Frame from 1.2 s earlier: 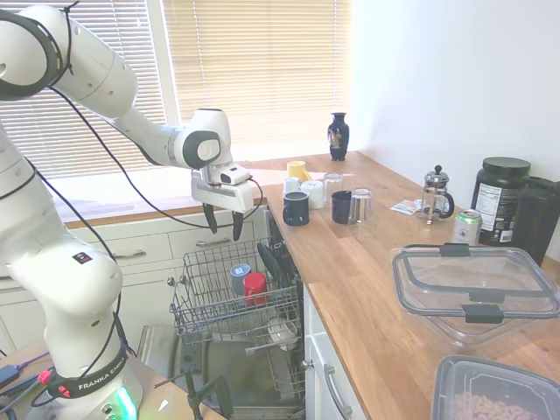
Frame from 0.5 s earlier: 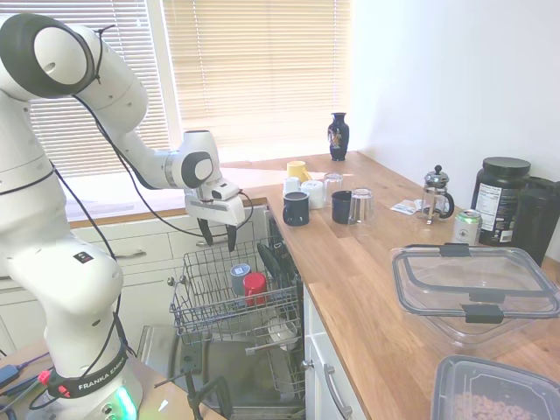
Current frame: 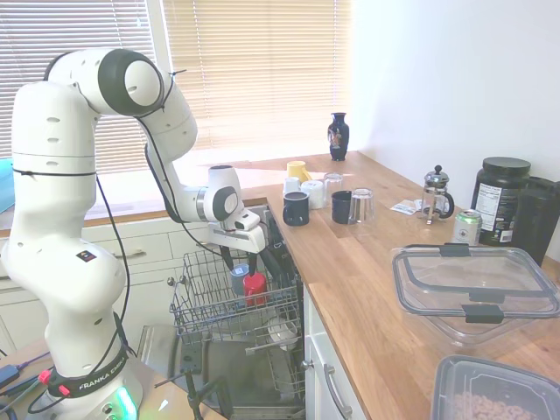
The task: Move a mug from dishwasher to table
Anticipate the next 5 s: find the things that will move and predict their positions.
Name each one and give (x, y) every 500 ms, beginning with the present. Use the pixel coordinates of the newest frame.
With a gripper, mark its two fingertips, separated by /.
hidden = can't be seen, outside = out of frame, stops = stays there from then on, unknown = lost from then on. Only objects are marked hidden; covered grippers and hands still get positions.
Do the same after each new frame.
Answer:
red mug: (255, 289) (255, 289) (255, 289) (255, 289) (255, 289) (255, 289) (256, 289) (257, 288) (258, 285) (256, 275) (248, 256)
gripper: (252, 273)/(233, 267) (252, 283)/(232, 278) (258, 293)/(237, 288) (265, 295)/(244, 290) (266, 297)/(245, 292) (265, 299)/(244, 294) (260, 301)/(245, 298) (257, 302)/(248, 300) (255, 301)/(253, 300) (252, 289)/(250, 289) (243, 271)/(241, 271)

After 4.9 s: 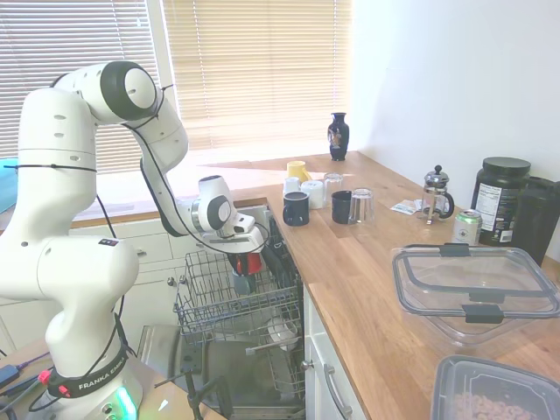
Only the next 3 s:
red mug: (248, 260) (245, 239) (256, 221) (283, 220) (297, 220) (307, 222) (312, 222)
gripper: (245, 273)/(243, 273) (241, 252)/(239, 252) (250, 235)/(249, 235) (275, 234)/(273, 234) (291, 234)/(289, 234) (300, 235)/(298, 235) (304, 235)/(302, 235)

